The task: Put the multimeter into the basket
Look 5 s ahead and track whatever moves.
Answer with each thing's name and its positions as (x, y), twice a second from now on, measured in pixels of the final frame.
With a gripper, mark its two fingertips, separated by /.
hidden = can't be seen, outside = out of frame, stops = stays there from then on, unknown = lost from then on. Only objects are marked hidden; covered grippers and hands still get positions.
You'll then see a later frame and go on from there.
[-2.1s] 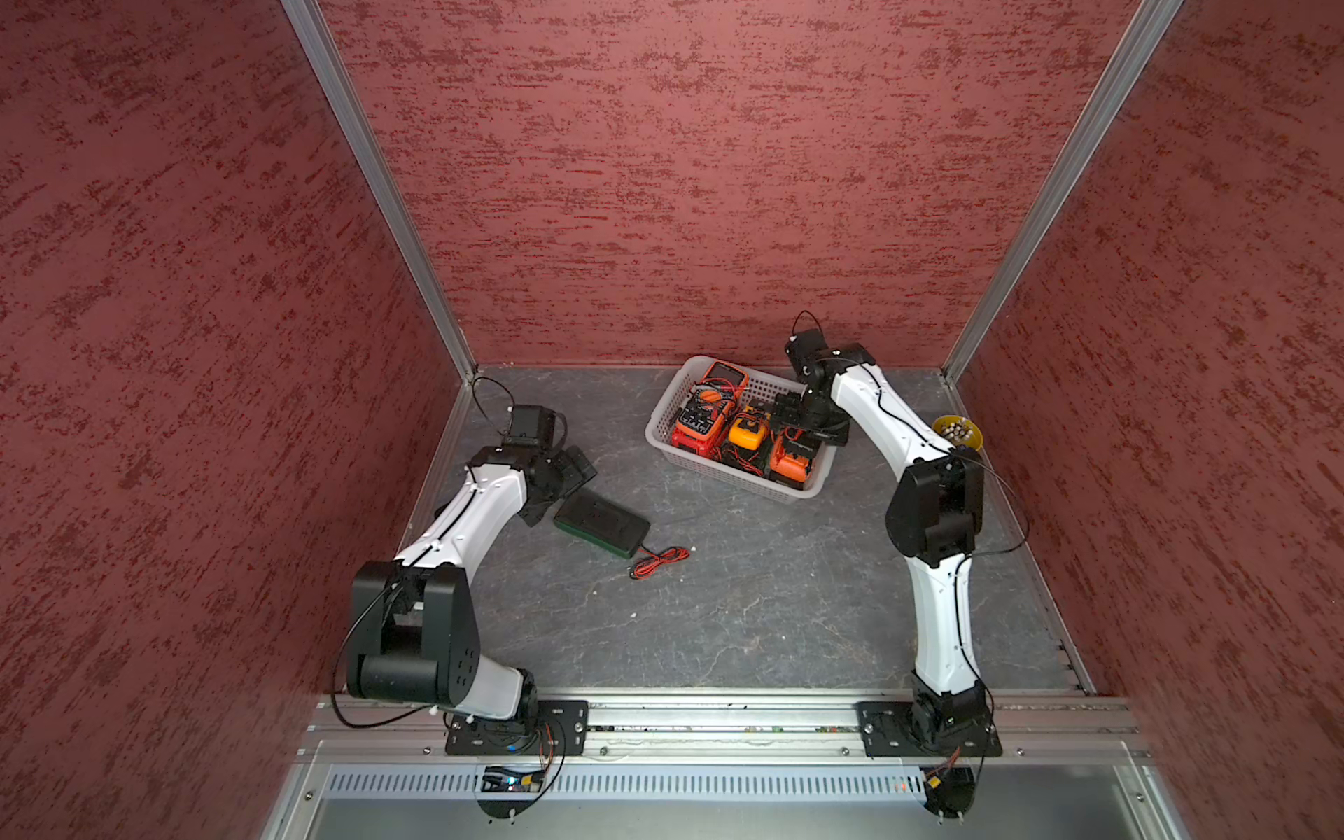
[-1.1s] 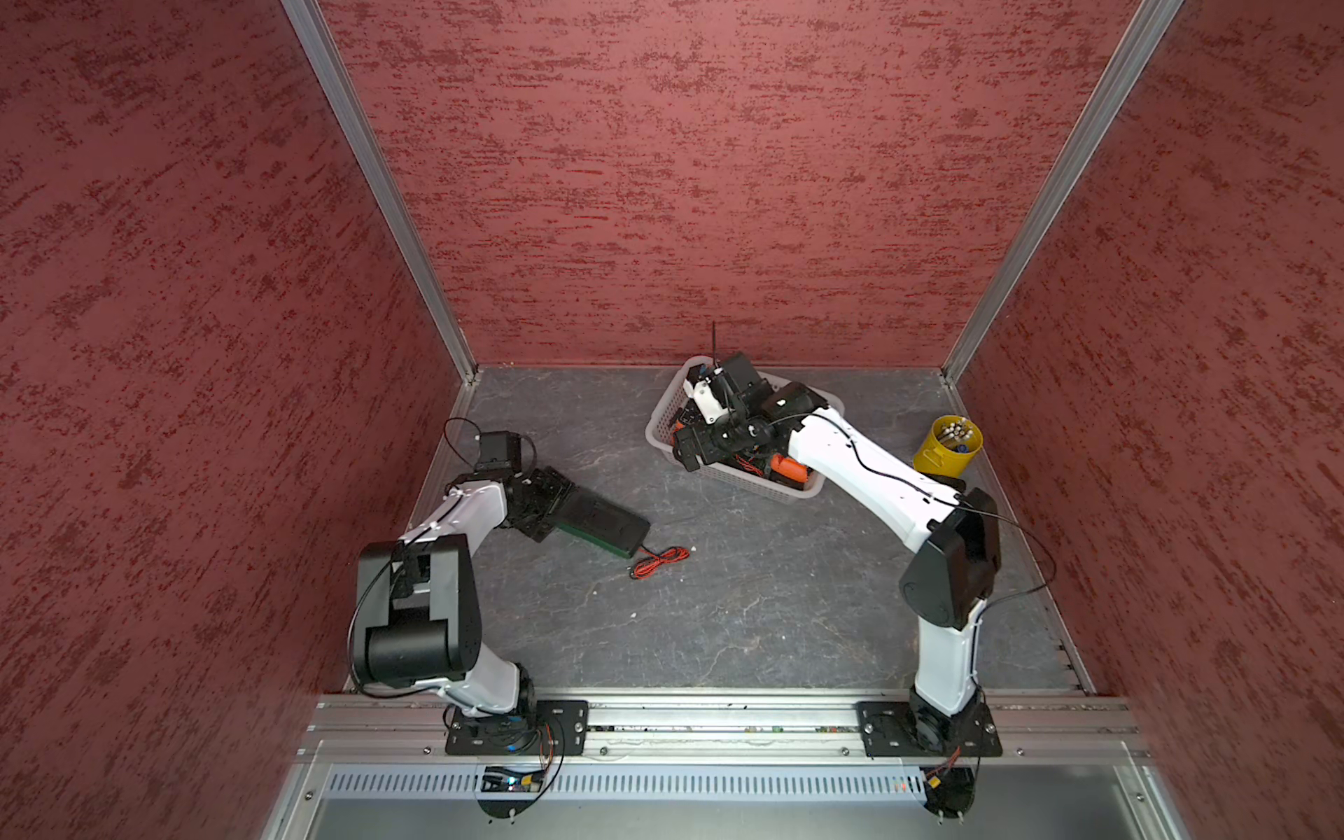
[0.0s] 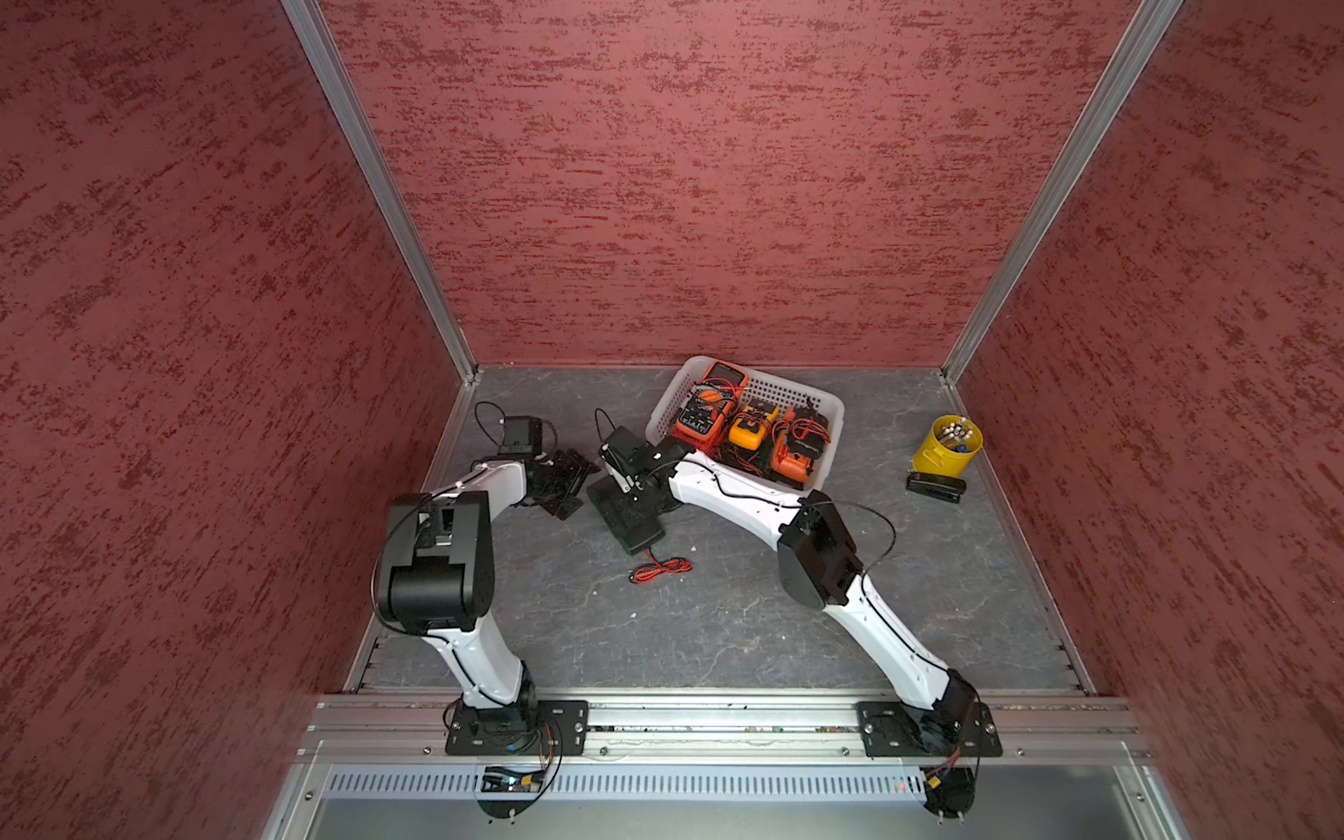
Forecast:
dark green multimeter with red leads: (626, 514) (626, 517) (622, 510) (617, 479) (629, 417) (683, 359) (730, 334) (753, 363) (760, 394) (759, 405) (757, 416)
robot's left gripper: (582, 502)/(599, 470) (574, 505)/(592, 472) (564, 514)/(586, 476) (542, 489)/(570, 450) (529, 470)/(559, 432) (518, 453)/(550, 415) (523, 452)/(556, 416) (530, 452)/(562, 417) stops
robot's right gripper: (614, 526)/(655, 503) (610, 532)/(649, 507) (616, 533)/(649, 510) (605, 496)/(643, 474) (610, 434)/(655, 416) (671, 364)/(720, 361) (714, 341)/(761, 348) (740, 364)/(782, 373) (750, 395)/(790, 404) (747, 406)/(786, 418) (741, 420)/(780, 433)

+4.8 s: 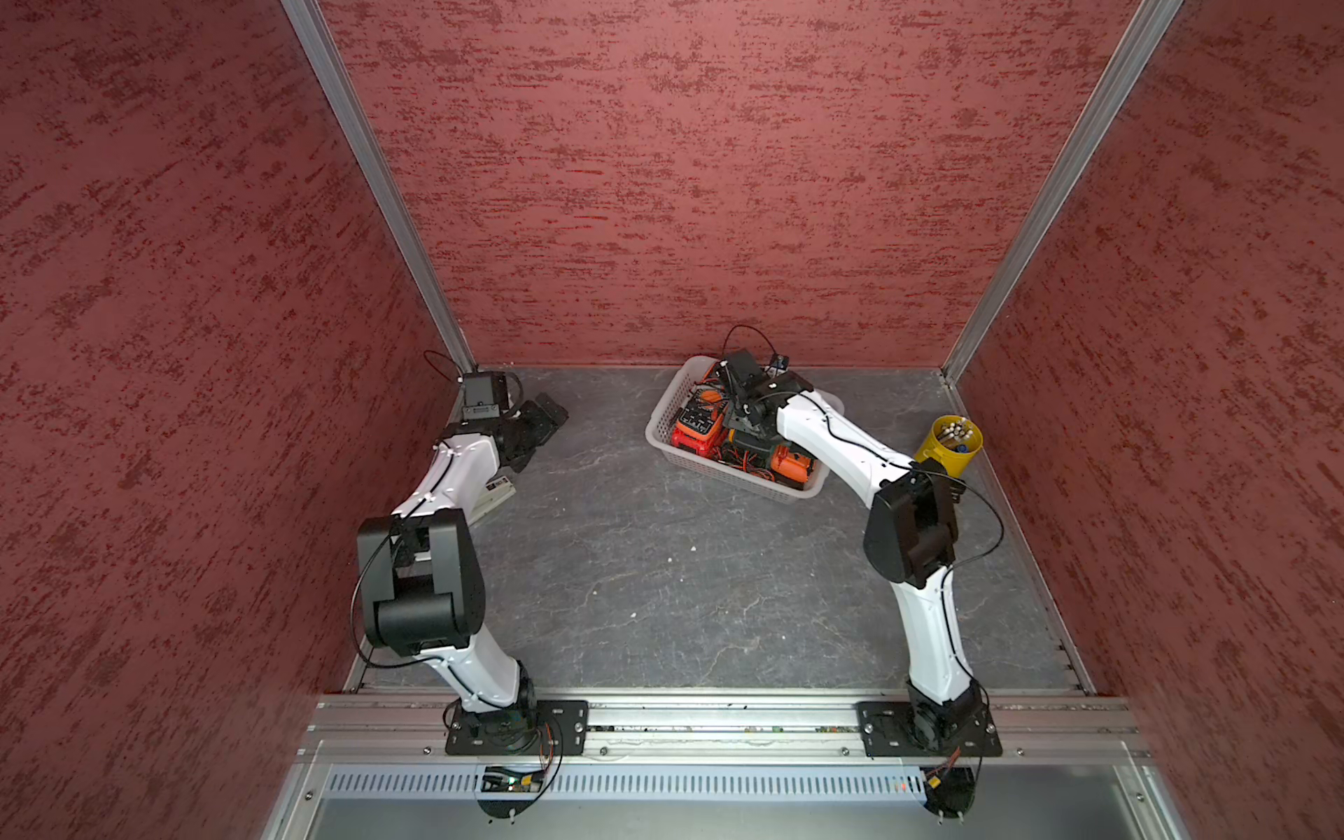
robot's left gripper: (534, 447)/(565, 413) (536, 448)/(566, 413) (536, 446)/(566, 412) (535, 444)/(565, 409) (523, 440)/(554, 405) (521, 457)/(555, 424) (504, 463)/(545, 437) (497, 459)/(546, 447) (496, 452)/(545, 445) (533, 460)/(581, 460) (530, 471)/(578, 470)
robot's right gripper: (744, 414)/(783, 427) (739, 426)/(778, 439) (735, 428)/(780, 444) (737, 418)/(784, 434) (768, 395)/(822, 413) (833, 455)/(892, 466) (861, 480)/(919, 484) (866, 470)/(920, 475) (864, 465)/(918, 470) stops

